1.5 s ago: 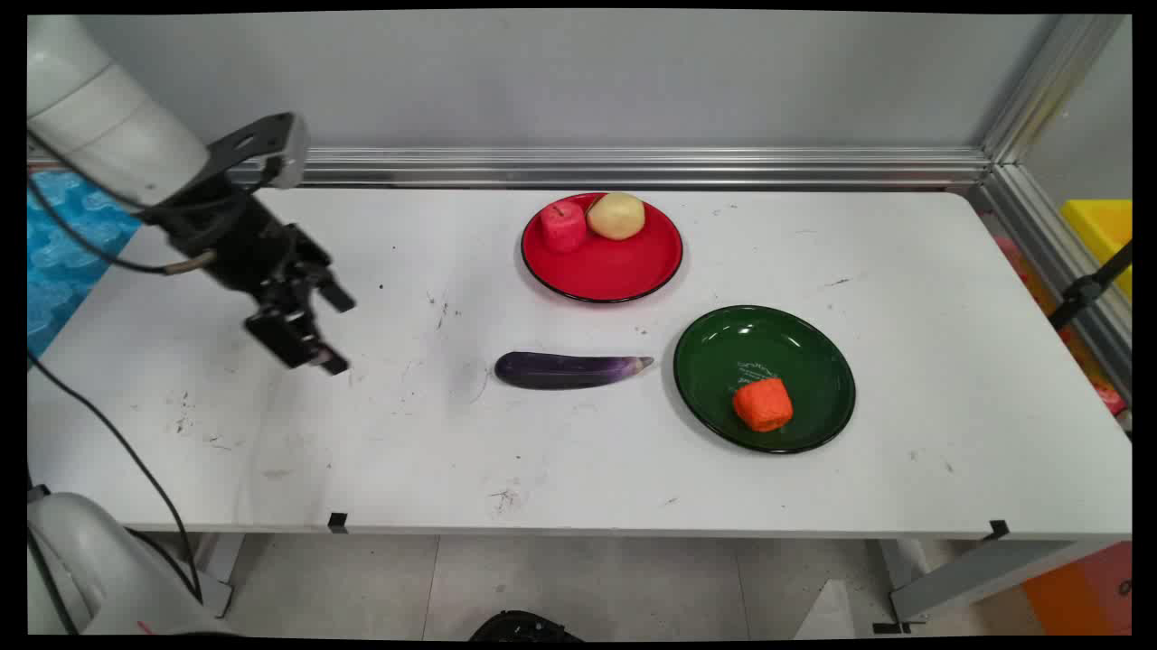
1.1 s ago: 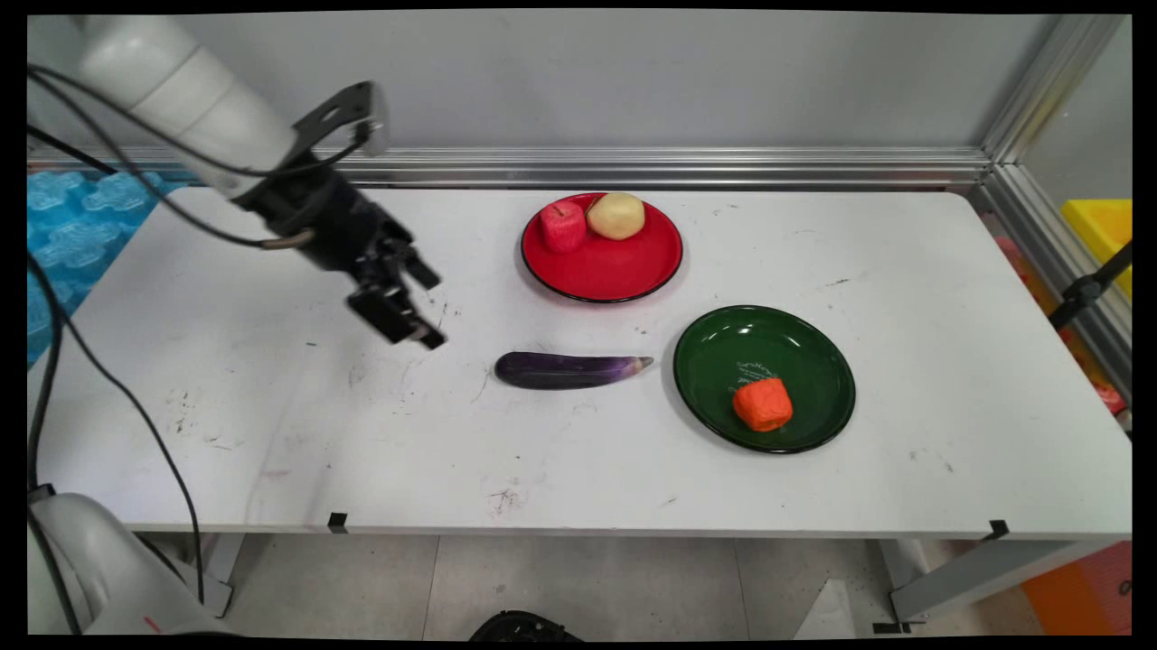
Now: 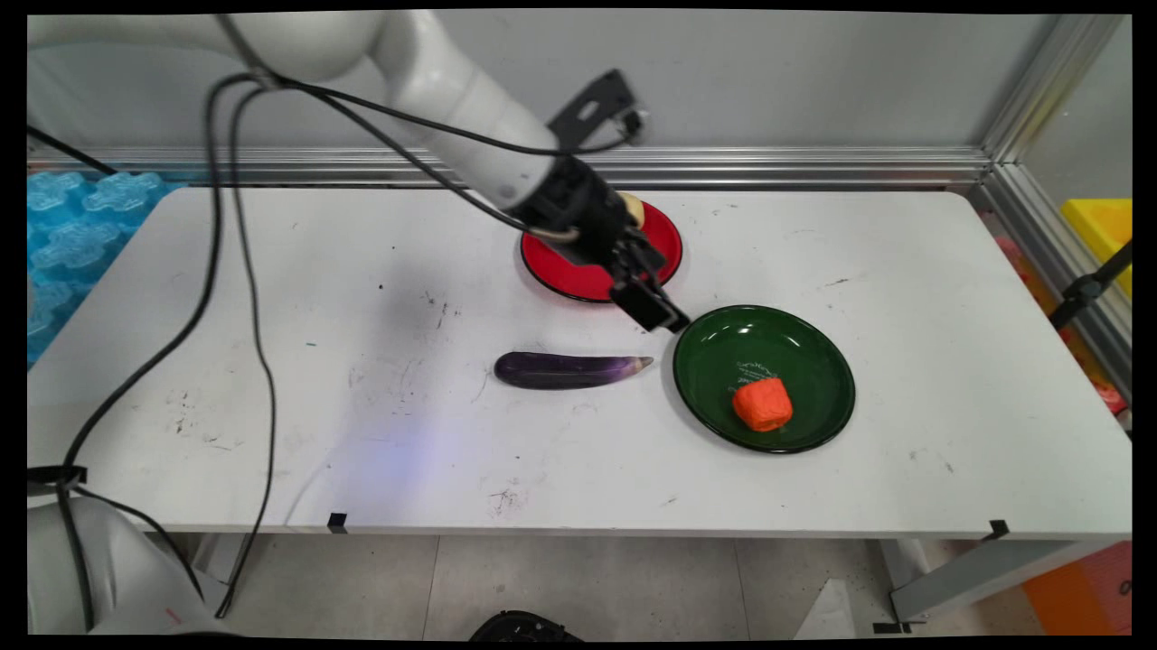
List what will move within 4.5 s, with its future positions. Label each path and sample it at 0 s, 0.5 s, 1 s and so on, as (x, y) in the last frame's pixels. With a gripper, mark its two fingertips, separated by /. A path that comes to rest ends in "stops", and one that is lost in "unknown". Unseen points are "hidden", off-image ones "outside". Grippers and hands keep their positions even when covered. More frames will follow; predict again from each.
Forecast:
orange carrot piece: (763, 404) (763, 404) (763, 404) (763, 404) (761, 381) (760, 355) (721, 353) (649, 371) (611, 395) (597, 413)
robot gripper: (682, 327)/(662, 265) (746, 366)/(728, 302) (767, 408)/(750, 343) (765, 430)/(754, 372) (763, 407)/(755, 355) (760, 381)/(755, 334) (721, 378)/(717, 334) (649, 397)/(644, 352) (611, 420)/(606, 375) (597, 437)/(593, 392)

